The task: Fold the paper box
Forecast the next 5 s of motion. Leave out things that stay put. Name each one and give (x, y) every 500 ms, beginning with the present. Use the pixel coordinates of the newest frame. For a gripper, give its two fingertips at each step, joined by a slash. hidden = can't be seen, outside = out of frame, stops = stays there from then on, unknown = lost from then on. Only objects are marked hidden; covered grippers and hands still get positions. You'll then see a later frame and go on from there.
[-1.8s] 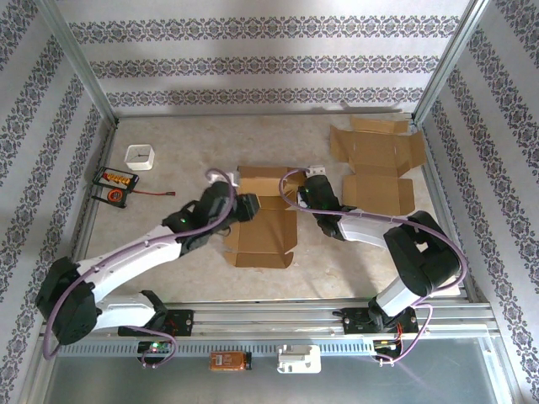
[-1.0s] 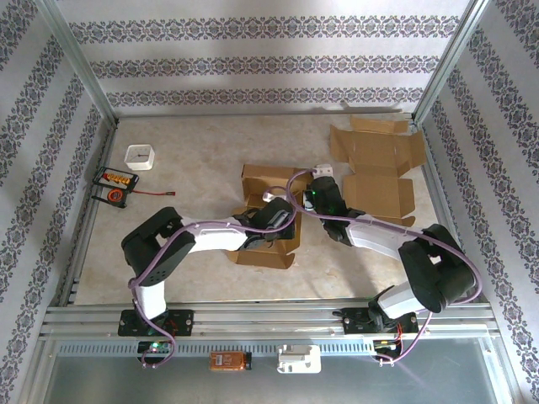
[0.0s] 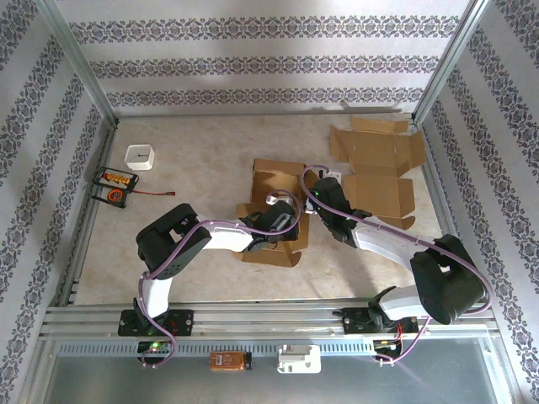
robot's left gripper: (296, 227)/(296, 227) (296, 227)/(296, 227) (282, 225)/(290, 225) (243, 173)/(261, 170) (240, 168)/(255, 161) (249, 175)/(258, 170) (247, 178)/(256, 172) (249, 180)/(258, 175) stops
robot's right gripper: (312, 192)/(313, 192) (310, 196)/(311, 197) (310, 197)/(311, 197) (309, 197)/(311, 197) (308, 196)/(309, 196) (299, 194)/(301, 194) (283, 190)/(291, 191) (279, 201)/(298, 196) (306, 188)/(325, 178) (303, 194)/(316, 179) (302, 186)/(311, 171)

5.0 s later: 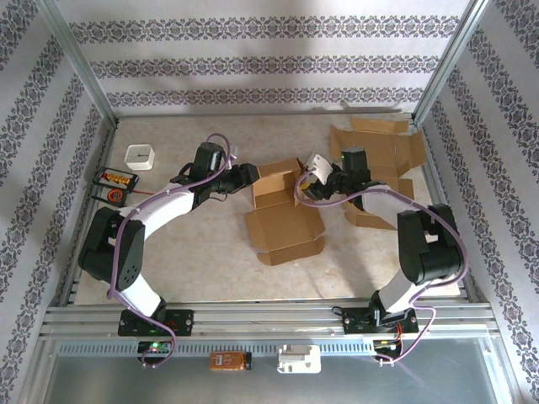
brown cardboard box: (285, 213) (286, 210) (266, 217) (262, 217) (258, 216) (254, 215) (253, 218) (256, 219) (276, 205) (296, 199) (297, 212)
robot's left gripper: (250, 181)/(260, 176) (250, 181)/(259, 176) (231, 186)/(249, 177) (223, 188)/(241, 179) (225, 188)/(242, 180) (217, 187)/(236, 177) (215, 188)/(232, 179) (218, 188)/(234, 180) (204, 177)/(224, 166) (176, 182)/(198, 171) (177, 188)/(200, 176)
robot's right gripper: (302, 186)/(311, 171) (286, 180)/(292, 168) (273, 180)/(276, 176) (265, 190)/(272, 185) (266, 184)/(272, 181) (264, 181)/(265, 181) (259, 189)/(265, 187) (263, 186)/(269, 183) (274, 177)/(275, 176) (275, 185)/(274, 182) (260, 237)/(255, 233)

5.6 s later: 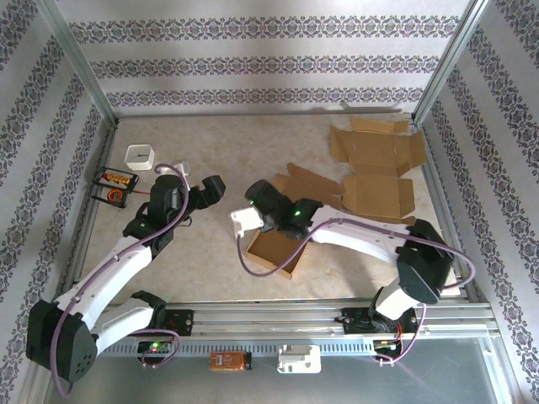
brown cardboard box: (296, 217) (294, 219) (294, 219) (287, 222) (280, 230) (277, 231) (274, 229) (265, 225) (256, 225) (256, 220) (259, 213)
robot's left gripper: (197, 188)/(220, 180) (255, 187)/(276, 200) (288, 216)/(298, 244) (254, 187)/(278, 197) (230, 193)/(250, 187) (246, 206)/(252, 203) (251, 192)/(251, 192) (250, 186)/(251, 186) (251, 189)/(251, 190) (251, 184)/(251, 184) (249, 178)/(249, 179)
robot's right gripper: (259, 211)/(254, 197) (320, 177)/(343, 179) (329, 201)/(347, 215) (325, 204)/(330, 208) (303, 201)/(303, 201) (301, 199)/(301, 199) (299, 193)/(307, 192) (299, 183)/(319, 164) (280, 183)/(288, 166) (271, 185)/(286, 165) (271, 192)/(274, 188)

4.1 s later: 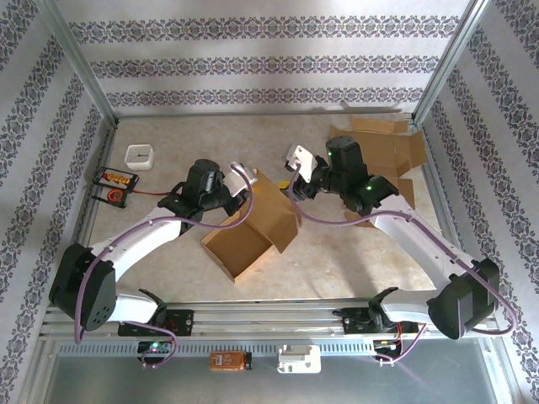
brown cardboard box: (254, 226) (257, 219) (259, 212) (272, 208) (277, 210) (276, 210) (273, 207) (269, 205) (268, 203) (270, 199) (271, 195)
robot's left gripper: (251, 188)/(251, 188) (250, 184)/(251, 184) (249, 176)/(250, 177) (225, 168)/(245, 182) (227, 168)/(250, 187) (237, 176)/(249, 186) (244, 183)/(245, 184) (242, 181)/(242, 182) (240, 180)/(240, 181) (241, 178)/(241, 179) (246, 174)/(247, 174)
robot's right gripper: (279, 184)/(289, 165) (269, 190)/(282, 172) (276, 184)/(276, 183) (276, 176)/(276, 175) (274, 175)/(274, 175) (274, 175)/(274, 174) (273, 179)/(273, 167) (286, 186)/(296, 165) (296, 185)/(304, 175) (298, 180)/(300, 178) (294, 176)/(295, 176)

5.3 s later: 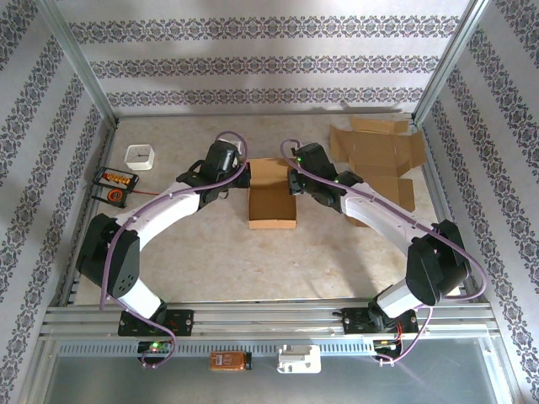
brown cardboard box: (272, 193) (271, 197) (271, 201) (272, 203) (272, 205) stops
robot's left gripper: (248, 171)/(248, 171) (250, 183)/(251, 183) (246, 192)/(258, 192) (246, 201)/(263, 203) (233, 183)/(253, 185) (231, 144)/(246, 139) (243, 180)/(255, 174) (246, 195)/(254, 190) (243, 204)/(256, 195) (248, 211)/(259, 204) (248, 215)/(257, 209)
robot's right gripper: (294, 176)/(295, 176) (294, 188)/(298, 188) (289, 196)/(301, 194) (285, 203)/(306, 199) (291, 194)/(316, 190) (302, 162)/(320, 170) (293, 175)/(306, 183) (290, 187)/(300, 193) (286, 192)/(303, 201) (285, 204)/(298, 211) (288, 212)/(301, 217)

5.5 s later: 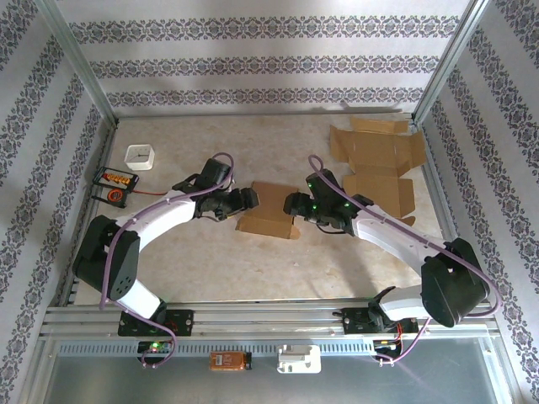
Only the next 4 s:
robot's left gripper: (238, 211)/(256, 205) (240, 221)/(251, 218) (239, 215)/(256, 209) (241, 210)/(257, 203) (245, 214)/(254, 209) (233, 201)/(249, 191) (238, 209)/(255, 198) (250, 218)/(264, 205) (261, 213)/(269, 204)
robot's right gripper: (288, 207)/(307, 213) (289, 221)/(306, 225) (288, 207)/(303, 213) (288, 207)/(298, 212) (286, 205)/(292, 208) (288, 207)/(291, 209) (293, 207)/(295, 209) stops

